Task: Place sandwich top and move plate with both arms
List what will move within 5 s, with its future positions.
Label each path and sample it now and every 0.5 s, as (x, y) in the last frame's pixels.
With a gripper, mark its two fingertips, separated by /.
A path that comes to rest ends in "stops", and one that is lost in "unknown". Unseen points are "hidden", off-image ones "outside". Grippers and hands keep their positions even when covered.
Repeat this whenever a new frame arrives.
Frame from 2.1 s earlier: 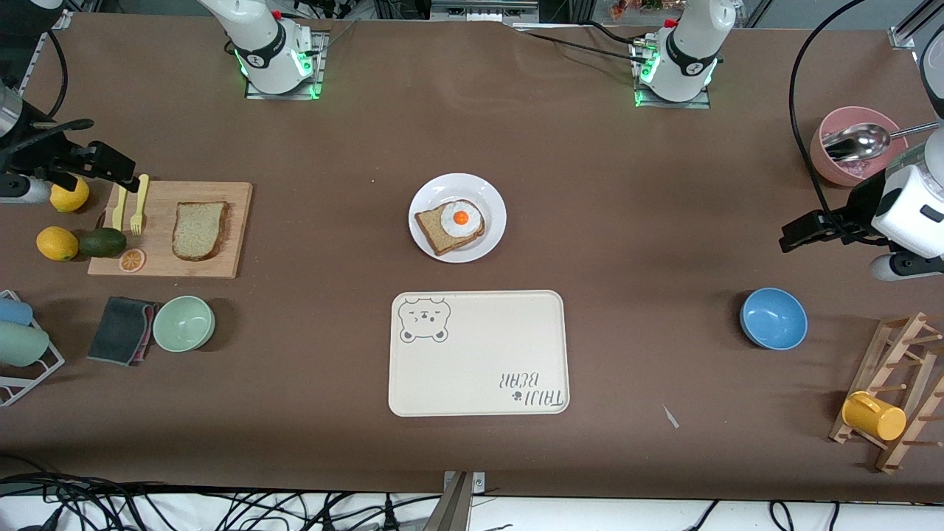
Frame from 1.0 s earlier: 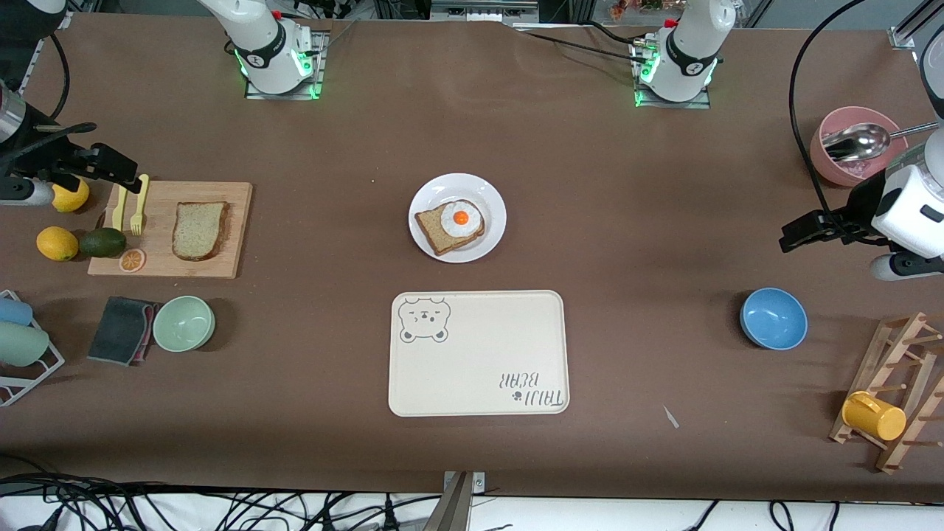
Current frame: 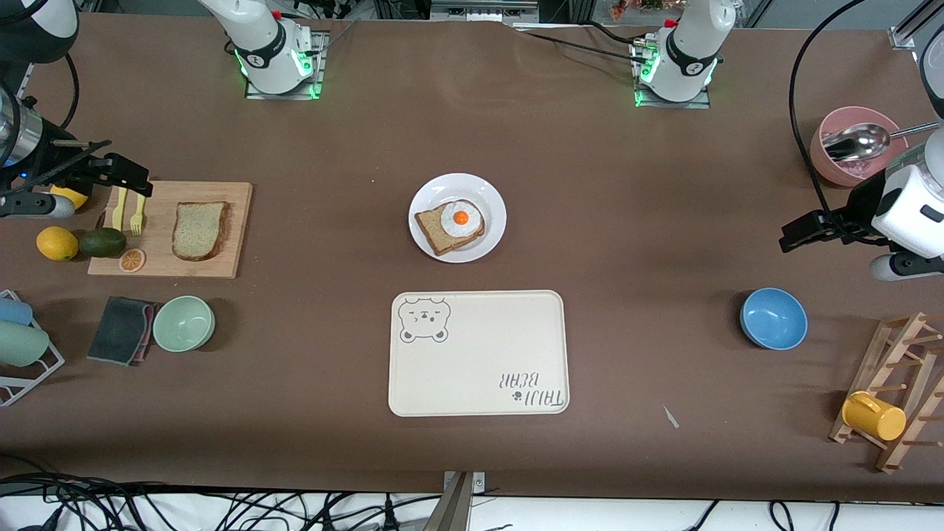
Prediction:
robot's right gripper: (93, 189)/(147, 191) (100, 193)/(154, 194) (131, 214)/(182, 214) (181, 221)/(223, 223) (190, 230)/(223, 231) (195, 231)/(222, 232) (199, 232)/(223, 232) (205, 231)/(219, 231) (212, 231)/(214, 231) (197, 232)/(199, 232) (187, 234)/(190, 234)

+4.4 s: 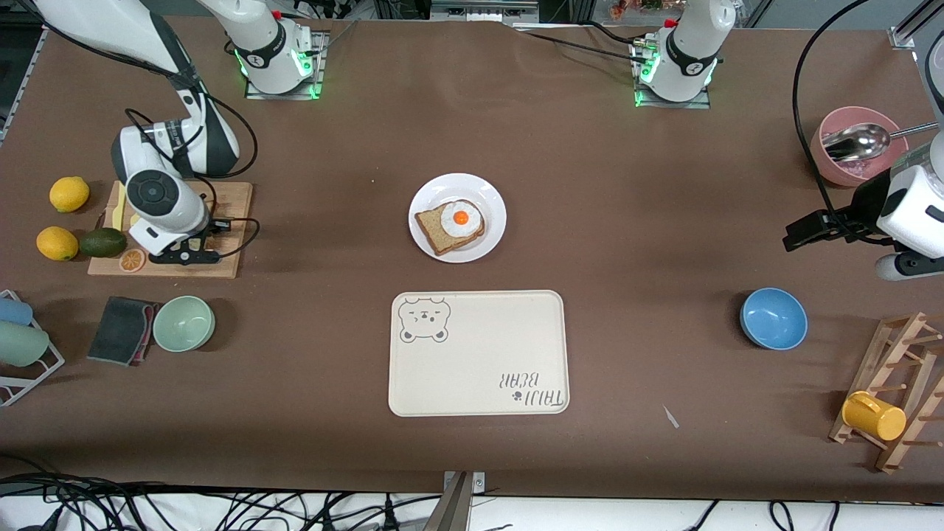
robot's right gripper: (204, 231)/(206, 232) (187, 234)/(189, 234) (227, 233)/(229, 233) (329, 216)/(331, 216) (416, 202)/(417, 203) (454, 204)/(456, 205) (464, 211)/(465, 212) (452, 208)/(474, 222) (405, 228)/(446, 245) (314, 250)/(362, 256) (208, 261)/(262, 256)

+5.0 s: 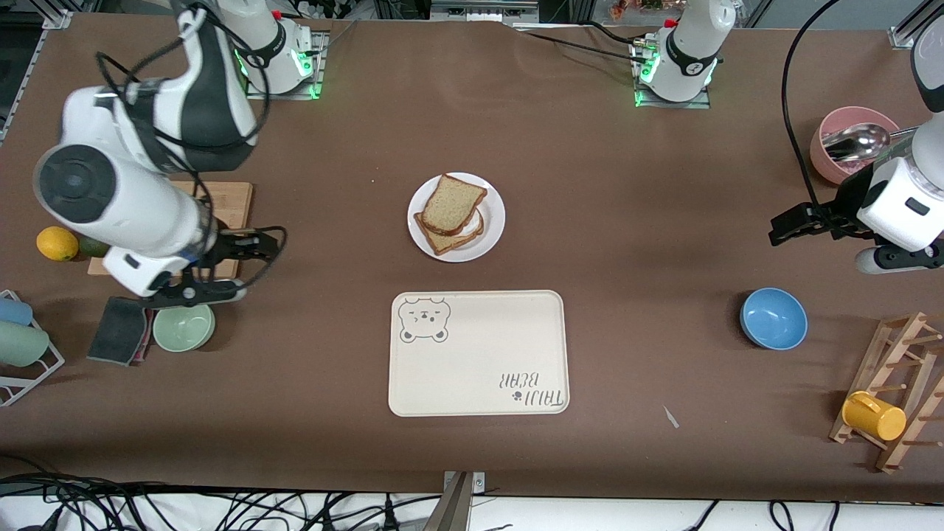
robot's left gripper: (773, 239)/(830, 234) (779, 240)/(835, 234) (759, 254)/(811, 248) (720, 238)/(764, 233) (647, 238)/(685, 236) (579, 236)/(612, 235) (544, 235)/(572, 233) (519, 219)/(543, 223) (506, 210)/(531, 215) (491, 211)/(517, 213) (488, 216)/(513, 215)
robot's right gripper: (211, 261)/(265, 256) (124, 235)/(177, 232) (103, 192)/(159, 189) (85, 181)/(143, 180) stops

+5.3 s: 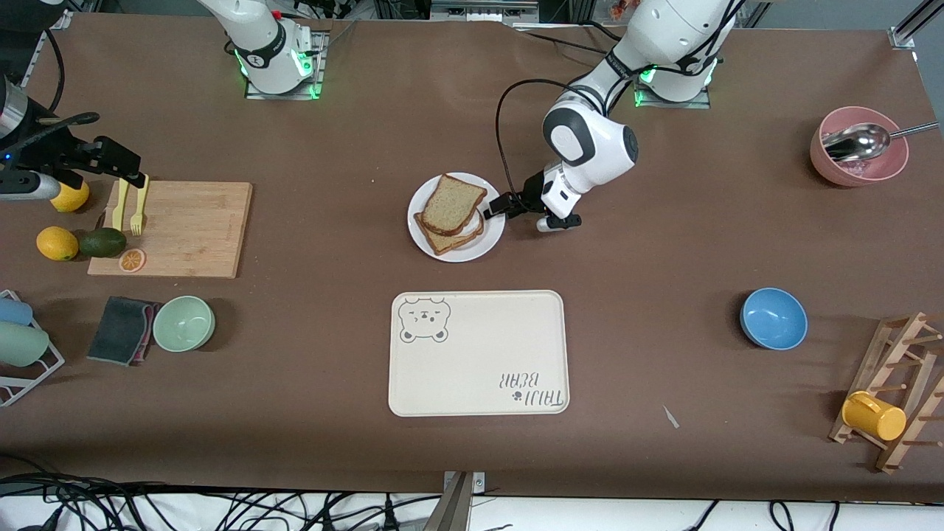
plain bread slice: (453, 205) (453, 205) (453, 205) (452, 206) (449, 208) (447, 210) (445, 220) (441, 233) (438, 249) (439, 276) (446, 309)
white plate: (457, 217) (457, 217) (457, 217) (457, 217) (455, 218) (452, 219) (451, 227) (449, 239) (444, 256) (445, 283) (452, 315)
bread slice with fried egg: (450, 227) (450, 227) (450, 227) (450, 228) (448, 230) (446, 232) (445, 241) (443, 254) (440, 270) (440, 299) (447, 333)
robot's left gripper: (485, 216)/(507, 215) (486, 217)/(503, 216) (488, 217)/(499, 216) (490, 217)/(496, 217) (489, 218)/(491, 217) (488, 217)/(490, 217) (489, 220)/(491, 221) (484, 235)/(486, 235) (483, 245)/(485, 246) (485, 269)/(486, 269) (492, 302)/(494, 301)

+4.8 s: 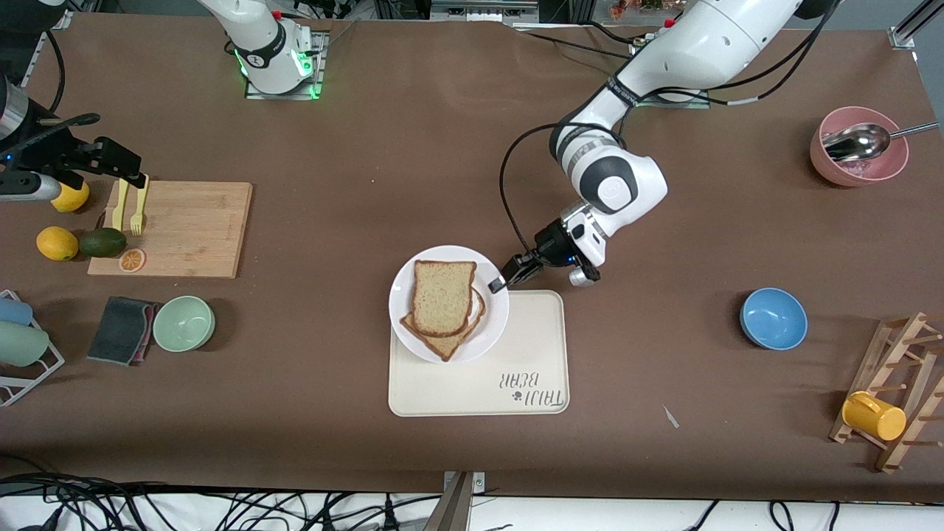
plain bread slice: (443, 298) (453, 331) (460, 352) stops
white plate: (448, 304) (458, 337) (468, 357) stops
bread slice with fried egg: (444, 322) (454, 354) (463, 374) stops
robot's left gripper: (490, 291)/(492, 291) (499, 321)/(500, 320) (505, 340)/(506, 340) (506, 346)/(508, 346) (504, 344)/(506, 343) (506, 350)/(512, 349) (517, 352)/(524, 350) (533, 350)/(543, 347) (539, 356)/(549, 346) (549, 362)/(560, 350) (574, 354)/(591, 340)

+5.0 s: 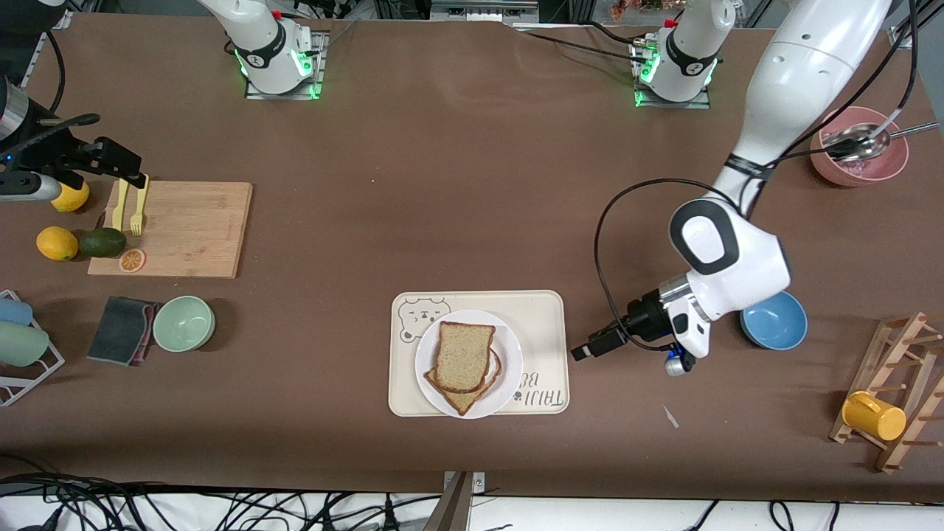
robot's left gripper: (573, 355)/(589, 341) (613, 335)/(640, 324) (668, 310)/(707, 302) (736, 283)/(780, 272) (767, 265)/(815, 253) (776, 258)/(826, 248) (777, 256)/(828, 247) (782, 249)/(834, 240) (789, 237)/(843, 228) stops

